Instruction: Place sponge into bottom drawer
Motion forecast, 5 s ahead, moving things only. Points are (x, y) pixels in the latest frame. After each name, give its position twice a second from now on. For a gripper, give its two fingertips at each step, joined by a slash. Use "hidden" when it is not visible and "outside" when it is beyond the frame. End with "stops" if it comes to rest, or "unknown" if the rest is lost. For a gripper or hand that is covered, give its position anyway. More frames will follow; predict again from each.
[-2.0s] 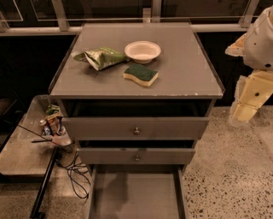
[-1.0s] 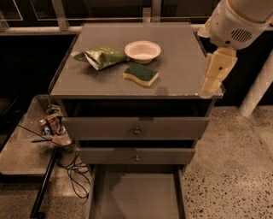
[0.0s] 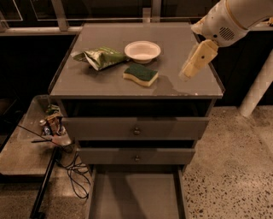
robot gripper: (183, 79)/(182, 74) (177, 79)/(176, 74) (168, 80)/(167, 76) (161, 81)/(160, 76) (152, 86)/(152, 79) (145, 89)/(147, 79) (142, 85)/(146, 74) (141, 86)/(146, 72) (139, 89)/(144, 75) (140, 87)/(144, 75) (141, 84)/(145, 75)

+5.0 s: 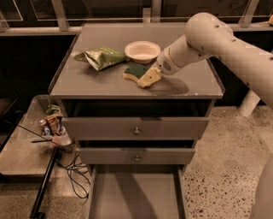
green and yellow sponge: (141, 75) (141, 74) (141, 74) (146, 75) (156, 77) (166, 83) (174, 99) (170, 123) (166, 139) (161, 152) (157, 157)
robot gripper: (141, 84)/(145, 75) (141, 84)/(145, 75) (141, 83)/(145, 75) (147, 85)/(151, 75) (159, 88)/(162, 76) (169, 96)/(172, 81) (177, 115)/(180, 95) (173, 138)/(177, 118) (168, 154)/(172, 135) (164, 166)/(167, 148) (160, 172)/(163, 153)

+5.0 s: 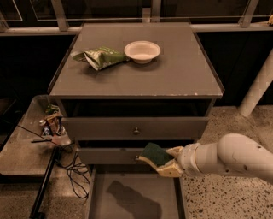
green and yellow sponge: (157, 157) (150, 172) (144, 184) (141, 187) (144, 184) (145, 184) (148, 184) (153, 183) (154, 182) (148, 184) (144, 187)
robot gripper: (160, 172)/(163, 153) (152, 186)/(155, 168) (146, 198)/(149, 182) (143, 200)/(146, 184) (146, 196)/(149, 181) (147, 196)/(150, 181) (149, 195)/(153, 181) (153, 193)/(157, 180) (154, 192)/(158, 180) (150, 194)/(153, 182) (146, 197)/(149, 184)

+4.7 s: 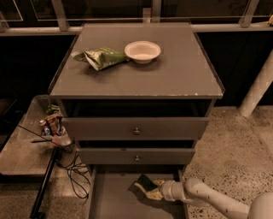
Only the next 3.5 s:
green and yellow sponge: (146, 185) (143, 188) (142, 190) (141, 191) (140, 192) stops
robot gripper: (148, 195)/(151, 183) (145, 198)/(148, 185) (144, 199)/(147, 187) (143, 200)/(146, 187) (142, 201)/(146, 188) stops

